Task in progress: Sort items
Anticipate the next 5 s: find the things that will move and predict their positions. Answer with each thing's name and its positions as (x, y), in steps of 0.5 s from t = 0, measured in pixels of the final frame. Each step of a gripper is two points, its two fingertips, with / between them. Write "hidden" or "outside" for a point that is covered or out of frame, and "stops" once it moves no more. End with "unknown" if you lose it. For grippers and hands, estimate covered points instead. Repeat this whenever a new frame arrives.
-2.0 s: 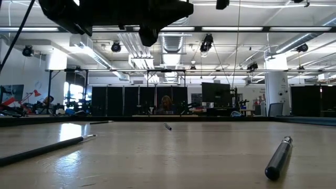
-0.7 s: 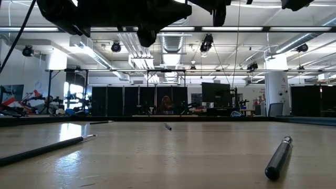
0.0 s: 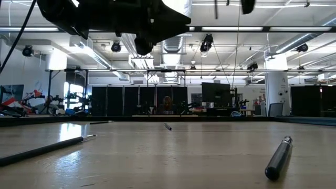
robot's left gripper: (186, 28)/(187, 22) (184, 35)/(185, 29) (184, 36)/(185, 29) (184, 36)/(185, 29) (183, 36)/(185, 30) (183, 36)/(185, 30) (180, 50)/(182, 45) (168, 66)/(168, 66) (115, 90)/(116, 90) (85, 122)/(98, 121) (86, 134)/(93, 134)
robot's right gripper: outside outside outside outside outside outside outside (285, 1)/(285, 1) (245, 14)/(245, 14) (247, 19)/(247, 19) (248, 20)/(248, 21)

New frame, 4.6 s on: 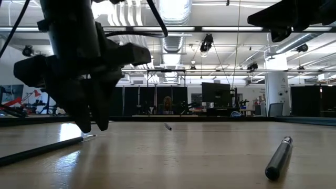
black brush with silver ferrule: (46, 149) (46, 149) (46, 149) (47, 149) (50, 144) (79, 127) (160, 130) (208, 134) (227, 138) stops
robot's left gripper: (87, 126)/(101, 125) (86, 135)/(89, 135) (99, 105)/(99, 105) (86, 120)/(96, 118) (80, 141)/(87, 141) (119, 92)/(119, 92) (168, 47)/(168, 47) (161, 103)/(165, 100) (180, 137)/(191, 136) (186, 125)/(197, 125) (169, 112)/(175, 109)
robot's right gripper: (248, 19)/(248, 19) (248, 20)/(248, 21) (248, 22)/(248, 22) (248, 23)/(248, 23) (249, 24)/(248, 24) (249, 25)/(249, 25) (247, 17)/(246, 17) (244, 38)/(244, 38) (247, 55)/(247, 55) (256, 68)/(256, 68) (260, 113)/(249, 112)

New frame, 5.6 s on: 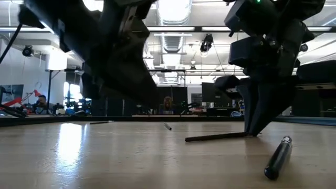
black brush with silver ferrule: (222, 136) (210, 134) (209, 135) (208, 135) (203, 127) (193, 100) (196, 95) (200, 63) (204, 32) (207, 6) hidden
robot's left gripper: (152, 102)/(157, 97) (162, 102)/(168, 94) (157, 113)/(165, 102) (157, 113)/(165, 102) (157, 115)/(166, 104) (157, 114)/(164, 103) (165, 106)/(165, 105) (182, 67)/(182, 66) (201, 32)/(201, 31) (205, 24)/(205, 23) (201, 30)/(204, 22)
robot's right gripper: (249, 136)/(249, 135) (229, 99)/(229, 99) (243, 115)/(240, 114) (243, 136)/(237, 134) (239, 127)/(238, 127) (222, 102)/(222, 102) (222, 89)/(220, 89) (233, 36)/(229, 44) outside/(217, 1) outside outside

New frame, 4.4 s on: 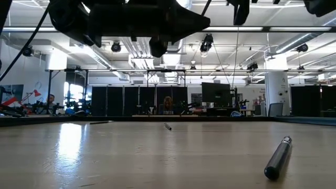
thin black brush: (101, 122) (101, 122) (101, 122) (101, 122) (101, 122) (101, 122) (101, 122) (101, 122) (101, 122) (103, 114) (127, 87)
robot's left gripper: (205, 24)/(205, 23) (201, 30)/(204, 22) (200, 35)/(203, 27) (200, 38)/(203, 29) (195, 56)/(199, 48) (151, 63)/(152, 62) (121, 91)/(121, 91) (107, 110)/(110, 110) (109, 119)/(113, 120) (111, 116)/(111, 116) (144, 74)/(144, 74)
robot's right gripper: outside outside outside outside outside outside outside (254, 10)/(254, 11) (253, 8)/(253, 8) (253, 9)/(253, 9) (242, 23)/(242, 23)

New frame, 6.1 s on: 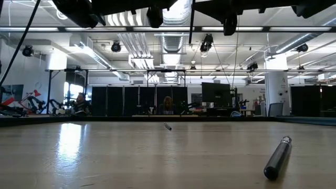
thin black brush: (192, 20) (215, 17) hidden hidden hidden hidden hidden hidden hidden hidden hidden
glossy black brush with silver ferrule: (279, 157) (279, 157) (279, 157) (279, 157) (279, 157) (279, 157) (279, 157) (279, 157) (260, 136) (213, 82) (165, 29)
robot's left gripper: outside outside (191, 6)/outside (190, 16)/(192, 11) (189, 29)/(190, 24) (178, 46)/(180, 41) (169, 57)/(170, 52) (164, 68)/(165, 63) (163, 69)/(164, 64) (153, 73)/(155, 60) (158, 55)/(160, 35)
robot's right gripper: outside/(191, 6) outside outside outside outside outside (304, 11)/(302, 12) (303, 95)/(282, 98) (300, 146)/(285, 145) (261, 100)/(261, 100) (208, 43)/(208, 43)

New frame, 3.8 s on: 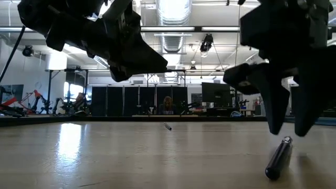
glossy black brush with silver ferrule: (279, 157) (232, 104) (184, 50) (164, 30) (162, 31) (160, 33) (166, 26) (176, 15) (183, 15) hidden hidden
robot's left gripper: (163, 68)/(164, 63) (158, 71)/(159, 63) (160, 57)/(162, 38) (160, 48)/(161, 26) (161, 44)/(162, 24) (165, 46)/(166, 44) (172, 20)/(172, 18) (182, 6)/(182, 5) (183, 10)/(183, 8) (179, 25)/(182, 16) (178, 30)/(181, 21)
robot's right gripper: (298, 130)/(277, 130) (293, 136)/(293, 136) (219, 52)/(218, 52) (205, 44)/(205, 44) (197, 39)/(197, 39) (205, 11)/(202, 12) outside outside outside outside outside

